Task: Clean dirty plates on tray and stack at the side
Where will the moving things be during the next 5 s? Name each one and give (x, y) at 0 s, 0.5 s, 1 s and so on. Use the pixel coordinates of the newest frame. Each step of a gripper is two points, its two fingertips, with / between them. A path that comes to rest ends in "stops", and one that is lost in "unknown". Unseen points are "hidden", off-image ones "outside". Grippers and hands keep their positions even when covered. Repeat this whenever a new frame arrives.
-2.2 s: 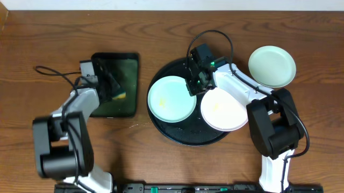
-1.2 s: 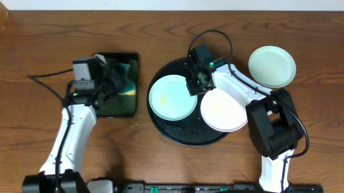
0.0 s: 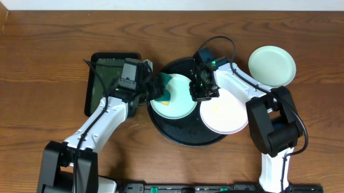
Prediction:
green and yellow sponge: (163, 89) (164, 90) (168, 91) (175, 94) (172, 95) (161, 94) (177, 102) (169, 96) (161, 95) (133, 95) (113, 95)
mint green plate: (174, 96) (174, 97) (174, 97) (174, 97) (174, 97) (174, 97) (174, 97) (174, 97) (174, 97) (183, 81) (193, 57)
left gripper: (159, 86)/(163, 92) (160, 86)/(164, 92) (164, 88)/(170, 95) (173, 91)/(182, 98) (170, 91)/(178, 99) (157, 91)/(166, 96) (173, 99)/(183, 105) (166, 94)/(175, 100) (157, 92)/(166, 98) (130, 93)/(139, 97) (111, 95)/(123, 97)
right gripper: (192, 92)/(196, 94) (191, 88)/(195, 91) (190, 88)/(194, 91) (190, 88)/(194, 91) (190, 88)/(194, 91) (190, 88)/(194, 91) (190, 88)/(194, 91) (190, 88)/(194, 91) (190, 88)/(193, 91) (191, 78)/(195, 79) (186, 69)/(192, 68)

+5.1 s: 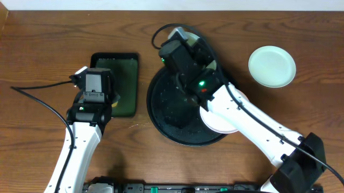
mint green plate: (196, 52) (219, 53) (243, 53) (267, 54) (269, 59) (271, 64) (272, 66) stops
pale pink plate: (225, 110) (225, 110) (225, 110) (225, 110) (225, 110) (225, 110) (225, 110) (225, 110) (225, 110) (225, 110) (222, 102)
right gripper: (185, 68)/(191, 65) (221, 63)/(226, 63) (256, 59)/(260, 61) (291, 55)/(294, 58) (280, 59)/(285, 64) (268, 63)/(276, 70) (258, 72)/(264, 82) (252, 88)/(250, 99) (245, 103)/(244, 110) (238, 113)/(243, 118) (238, 105)/(241, 109)

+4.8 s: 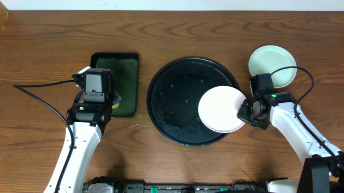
green and yellow sponge: (110, 96) (110, 96) (112, 96) (130, 87) (166, 90) (185, 96) (181, 97) (178, 94) (184, 92) (180, 93) (175, 94)
pale pink plate: (224, 109) (219, 91) (190, 94) (184, 98) stops
left gripper: (108, 97)/(121, 98) (108, 97)/(121, 98) (110, 97)/(122, 99) (121, 88)/(132, 90) (162, 86)/(167, 94) (181, 93)/(189, 100) (178, 94)/(186, 101) (175, 91)/(183, 98) (181, 90)/(190, 99) (177, 91)/(186, 99) (173, 92)/(183, 99)
right gripper: (238, 113)/(241, 116) (237, 94)/(240, 97) (209, 91)/(212, 94) (205, 93)/(207, 95) stops

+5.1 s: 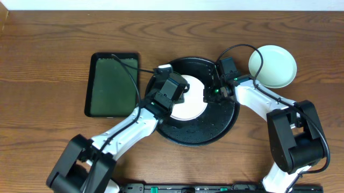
green and yellow sponge: (175, 94) (183, 102) (164, 95) (131, 97) (114, 86) (116, 87) (116, 88) (116, 88) (116, 88) (116, 87) (117, 83)
pale pink plate: (184, 98) (184, 98) (184, 98) (186, 94) (197, 67) (201, 62) (207, 53) (219, 61) (288, 57) (277, 65) (273, 65)
left gripper: (172, 92)/(182, 99) (180, 100)/(189, 107) (161, 92)/(169, 99) (126, 96)/(137, 100) (110, 87)/(121, 88) (111, 89)/(123, 90) (111, 89)/(123, 90) (111, 89)/(123, 90) (111, 90)/(123, 91) (111, 88)/(123, 89) (113, 84)/(125, 85)
right gripper: (204, 93)/(207, 95) (204, 93)/(207, 95) (204, 93)/(207, 95) (205, 90)/(209, 92) (209, 73)/(214, 75) (197, 83)/(202, 81) (199, 69)/(206, 67) (228, 76)/(232, 75) (301, 67)/(305, 70) (288, 70)/(293, 74) (260, 68)/(266, 77)

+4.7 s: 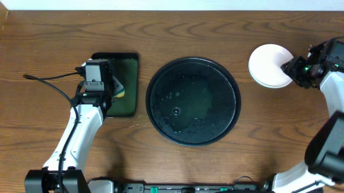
left gripper: (111, 86)/(123, 87) (115, 82)/(127, 83) (114, 81)/(126, 82) (107, 83)/(120, 83) (99, 91)/(117, 92) (90, 100)/(114, 101) (87, 103)/(114, 104) stops
right gripper: (282, 67)/(288, 73) (242, 69)/(246, 79) (229, 76)/(233, 91) (235, 94)/(240, 116) (242, 109)/(247, 133) (248, 123)/(255, 151) (252, 121)/(257, 149) (253, 115)/(274, 126) (251, 112)/(283, 110) (251, 109)/(282, 108) (252, 109)/(283, 108)

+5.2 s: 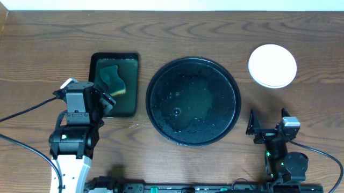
left gripper: (87, 102)/(114, 104) (88, 107)/(119, 110) (86, 120)/(117, 119) (88, 115)/(117, 112) (91, 111)/(117, 109) (92, 109)/(118, 110) (90, 109)/(116, 109) stops

